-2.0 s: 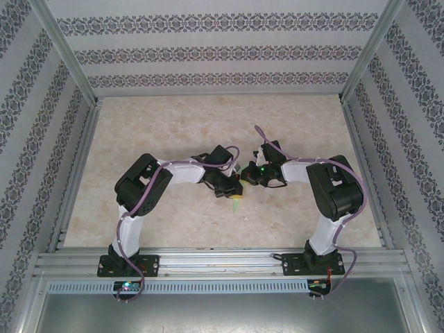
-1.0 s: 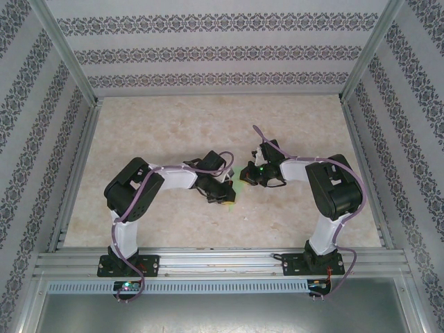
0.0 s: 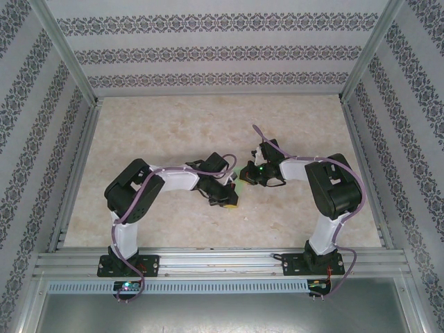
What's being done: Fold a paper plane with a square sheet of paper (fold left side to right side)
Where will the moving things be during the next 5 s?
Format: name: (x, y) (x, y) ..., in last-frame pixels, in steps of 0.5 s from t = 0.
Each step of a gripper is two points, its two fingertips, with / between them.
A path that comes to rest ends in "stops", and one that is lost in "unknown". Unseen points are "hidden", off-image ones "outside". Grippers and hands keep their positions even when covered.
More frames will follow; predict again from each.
green folded paper: (236, 182) (236, 182) (236, 182) (236, 182) (237, 181) (237, 181) (237, 181) (237, 181) (237, 173) (239, 160) (229, 152)
robot's left gripper: (237, 206)/(237, 206) (236, 207)/(236, 207) (236, 209)/(236, 209) (233, 217)/(233, 217) (219, 183)/(220, 183) (189, 159)/(200, 159) (176, 164)/(189, 163) (176, 164)/(189, 163) (174, 163)/(188, 161) (167, 159)/(184, 156) (167, 158)/(183, 155)
robot's right gripper: (240, 179)/(240, 179) (240, 179)/(241, 179) (240, 179)/(241, 179) (239, 178)/(239, 178) (238, 164)/(243, 165) (233, 172)/(247, 170) (230, 179)/(244, 176) (233, 180)/(241, 179) (240, 179)/(240, 179) (245, 157)/(246, 157) (242, 146)/(242, 147)

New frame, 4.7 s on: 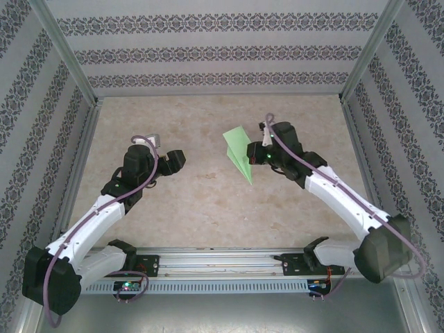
green folded paper: (239, 151) (222, 153) (212, 158) (213, 169) (214, 173) stops
robot's left gripper: (166, 157)/(182, 154) (171, 160)/(186, 156) (176, 164)/(189, 160) (177, 167)/(190, 163) (192, 176)/(202, 171) (203, 176)/(209, 172) stops
robot's right gripper: (248, 149)/(249, 149) (234, 145)/(234, 145) (217, 161)/(217, 161) (219, 169)/(219, 169) (221, 171)/(221, 172) (222, 173)/(222, 173) (225, 169)/(231, 172) (216, 176)/(225, 176) (212, 180)/(223, 179) stops

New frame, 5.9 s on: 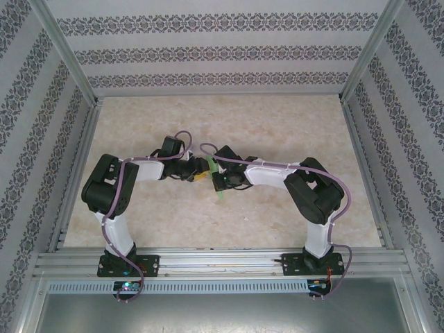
green folded paper: (215, 174) (223, 161) (235, 139) (233, 140) (231, 142) stops
robot's left gripper: (205, 174)/(210, 170) (179, 150)/(192, 146) (158, 164)/(176, 162) (155, 165)/(176, 162) stops
robot's right gripper: (217, 184)/(219, 184) (222, 170)/(222, 170) (235, 145)/(236, 145) (231, 149)/(232, 149) (231, 151)/(232, 151) (229, 152)/(232, 152) (227, 154)/(233, 154) (226, 154)/(234, 154) (227, 155)/(235, 155) (228, 154)/(236, 153) (224, 148)/(239, 146)

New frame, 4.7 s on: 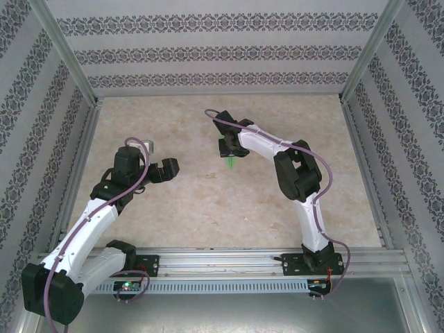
robot's left gripper: (154, 166)/(176, 164) (148, 164)/(171, 161) (131, 155)/(157, 152) (127, 153)/(154, 149) (124, 153)/(151, 149) (123, 153)/(150, 148) (120, 152)/(147, 147) (111, 160)/(138, 156) (122, 156)/(148, 157) (126, 159)/(151, 161) (127, 158)/(152, 161)
robot's right gripper: (226, 153)/(236, 153) (230, 145)/(248, 142) (270, 157)/(295, 157) (297, 164)/(321, 172) (296, 160)/(320, 164) (289, 154)/(312, 155) (289, 149)/(312, 151) stops

